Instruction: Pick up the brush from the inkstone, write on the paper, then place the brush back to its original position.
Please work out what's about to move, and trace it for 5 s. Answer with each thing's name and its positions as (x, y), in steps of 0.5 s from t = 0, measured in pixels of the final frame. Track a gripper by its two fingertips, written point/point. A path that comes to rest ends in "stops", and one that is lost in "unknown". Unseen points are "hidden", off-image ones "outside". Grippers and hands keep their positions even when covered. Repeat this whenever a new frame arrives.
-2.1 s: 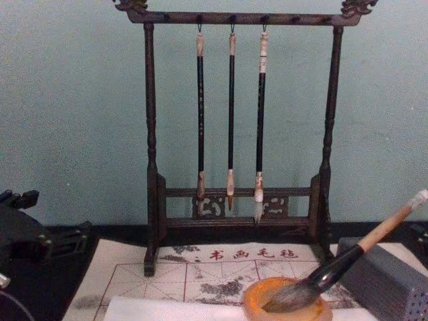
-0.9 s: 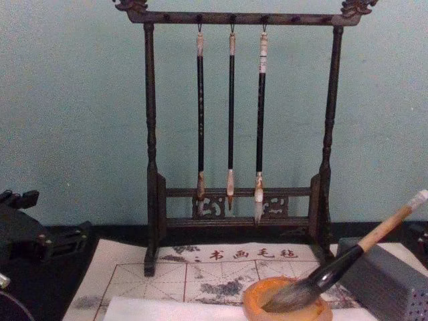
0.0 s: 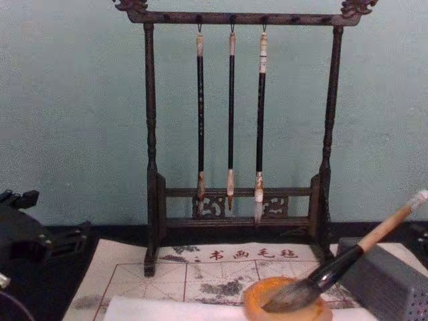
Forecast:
right gripper: (412, 229)/(427, 257) (412, 229)/(427, 257) (415, 228)/(427, 256) (409, 216)/(427, 238) (401, 204)/(427, 221) (386, 194)/(421, 211) (378, 190)/(416, 206) (373, 189)/(411, 205) (369, 189)/(408, 203) (368, 191)/(406, 204) (369, 193)/(403, 204)

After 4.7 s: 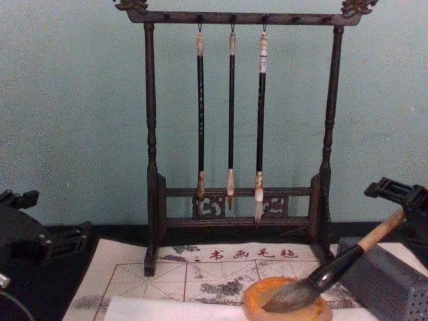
large calligraphy brush with wooden handle: (344, 254) (345, 252) (345, 250) (345, 247) (352, 216) (370, 211) (398, 241) (418, 272) hidden hidden hidden
right gripper: (367, 191)/(406, 205) (371, 193)/(402, 204) (375, 196)/(397, 203) (379, 198)/(393, 202) (379, 155)/(396, 158) (391, 130)/(408, 134) (416, 138)/(423, 144) outside outside outside outside

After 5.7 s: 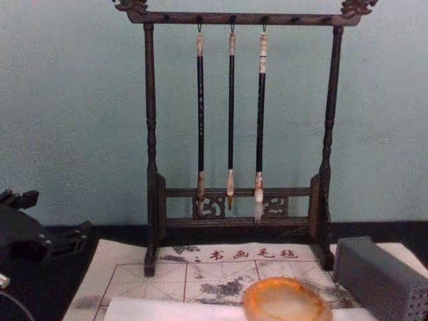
large calligraphy brush with wooden handle: hidden hidden hidden hidden hidden hidden hidden (418, 260) (392, 204) (370, 190) (354, 196)
right gripper: outside outside outside outside outside outside outside outside (424, 104)/(427, 108) (402, 113)/(417, 117) (388, 133)/(404, 136)

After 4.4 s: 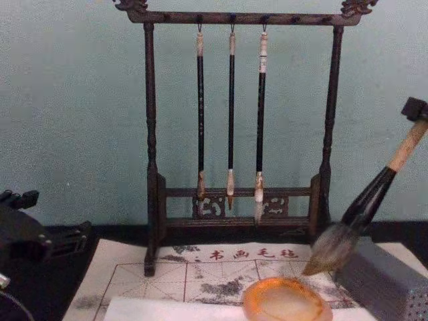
large calligraphy brush with wooden handle: (374, 189) (355, 194) (352, 207) (348, 219) (345, 232) (342, 238) (341, 243) (342, 246) (343, 248) stops
right gripper: (405, 108)/(420, 113) (389, 130)/(405, 132) (385, 147)/(401, 150) (381, 164)/(397, 167) (377, 181)/(393, 184) (375, 187)/(390, 190) (374, 193)/(389, 196) (374, 198)/(390, 201) (373, 197)/(393, 202) (369, 193)/(398, 202) (365, 188)/(403, 202)

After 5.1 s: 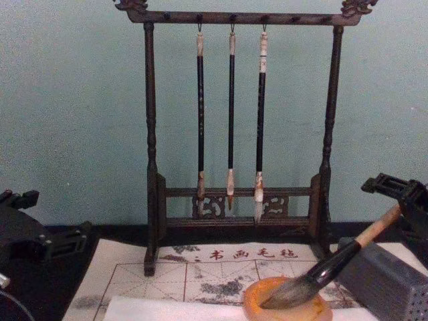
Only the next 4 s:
right gripper: (364, 186)/(403, 199) (362, 183)/(402, 198) (375, 189)/(416, 203) (396, 205)/(426, 221) (398, 235)/(427, 257) (395, 248)/(420, 266) (393, 255)/(409, 267) stops

